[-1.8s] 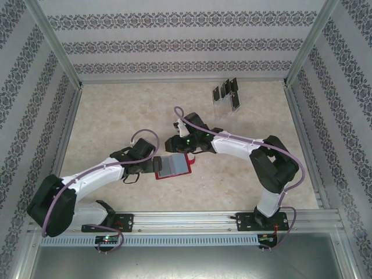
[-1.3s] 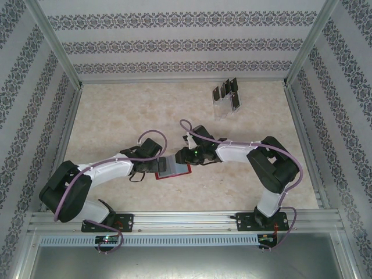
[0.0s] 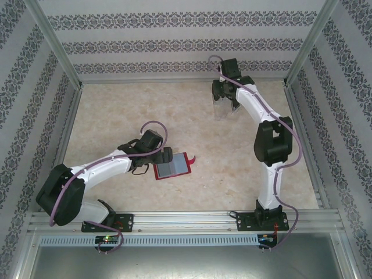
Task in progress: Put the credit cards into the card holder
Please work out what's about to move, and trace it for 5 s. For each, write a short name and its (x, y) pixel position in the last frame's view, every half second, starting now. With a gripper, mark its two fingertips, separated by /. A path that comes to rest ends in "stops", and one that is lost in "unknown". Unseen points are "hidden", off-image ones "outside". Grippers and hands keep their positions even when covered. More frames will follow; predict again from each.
robot's right gripper: (216, 89)/(222, 89) (214, 92)/(219, 92) (216, 95)/(221, 94) (216, 94)/(222, 93) (214, 96)/(218, 96) (215, 89)/(220, 88) (222, 84)/(227, 84) (222, 89)/(227, 89) (222, 91)/(227, 90) (222, 91)/(225, 90) (219, 90)/(223, 90)

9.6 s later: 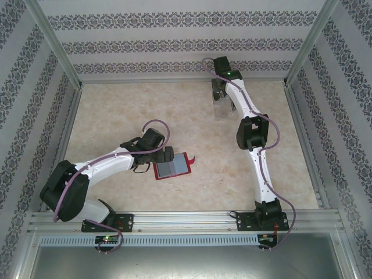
black credit card: (223, 91) (223, 91) hidden hidden (222, 89) (218, 75) (209, 85) (198, 132) (187, 154) (181, 160) (176, 164)
robot's left gripper: (149, 155)/(169, 154) (149, 155)/(169, 154) (149, 155)/(169, 154) (149, 155)/(169, 154) (149, 155)/(169, 154) (149, 153)/(169, 153) (144, 152)/(165, 153) (141, 159)/(162, 161) (142, 166)/(162, 168) (138, 169)/(159, 170) (138, 169)/(158, 170)
robot's right gripper: (221, 88)/(225, 87) (219, 89)/(225, 88) (218, 91)/(223, 91) (220, 91)/(221, 91) (221, 90)/(221, 90) (224, 73)/(224, 73) (209, 82)/(209, 82) (203, 132)/(203, 132) (189, 157)/(189, 157) (184, 161)/(185, 161) (180, 165)/(180, 165)

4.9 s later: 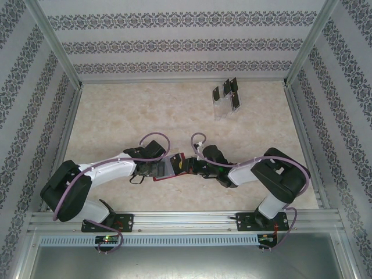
robot's right gripper: (180, 164)/(180, 164) (176, 164)/(176, 164) (175, 164)/(175, 164) (175, 164)/(175, 164) (177, 164)/(177, 164) (174, 165)/(174, 165) (173, 166)/(173, 166) (167, 162)/(172, 165) (165, 162)/(172, 166) (169, 161)/(178, 164) (180, 154)/(184, 155)

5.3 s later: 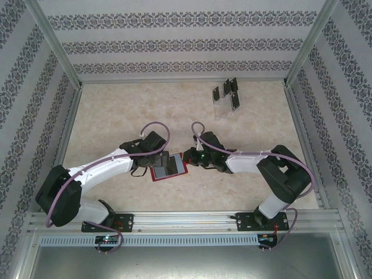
black credit card: (171, 166) (171, 166) (171, 166) (169, 167) (164, 168) stops
robot's left gripper: (143, 159)/(164, 159) (154, 157)/(174, 159) (157, 159)/(177, 161) (154, 161)/(174, 163) (149, 163)/(169, 165) (145, 165)/(165, 166) (144, 164)/(165, 165) (141, 164)/(161, 162) (143, 166)/(162, 163) (146, 167)/(164, 164) (148, 167)/(166, 163)
robot's right gripper: (182, 158)/(183, 158) (184, 163)/(184, 164) (184, 163)/(184, 163) (183, 163)/(184, 163) (184, 163)/(184, 163) (184, 163)/(184, 163) (183, 163)/(183, 163) (185, 152)/(191, 154) (188, 157)/(195, 158) (192, 156)/(193, 156) (193, 157)/(193, 157)

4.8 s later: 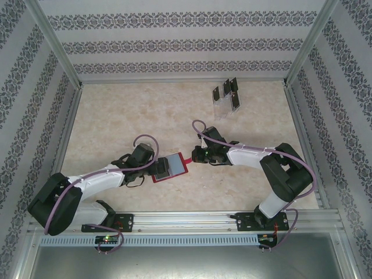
red card holder: (169, 167) (175, 165) (180, 163) (184, 161) stops
robot's left gripper: (147, 168)/(165, 164) (158, 157)/(176, 154) (176, 149)/(192, 147) (188, 153)/(205, 151) (185, 144)/(201, 140) (178, 131)/(194, 126) (161, 145)/(180, 144) (158, 150)/(177, 151) (160, 152)/(179, 152) stops
robot's right gripper: (193, 157)/(193, 157) (193, 157)/(193, 157) (198, 155)/(198, 155) (209, 151)/(216, 153) (198, 162)/(199, 162) (187, 163)/(187, 163) (189, 164)/(189, 164) (188, 164)/(188, 164) (187, 164)/(188, 164) (188, 164)/(188, 164) (190, 158)/(192, 158)

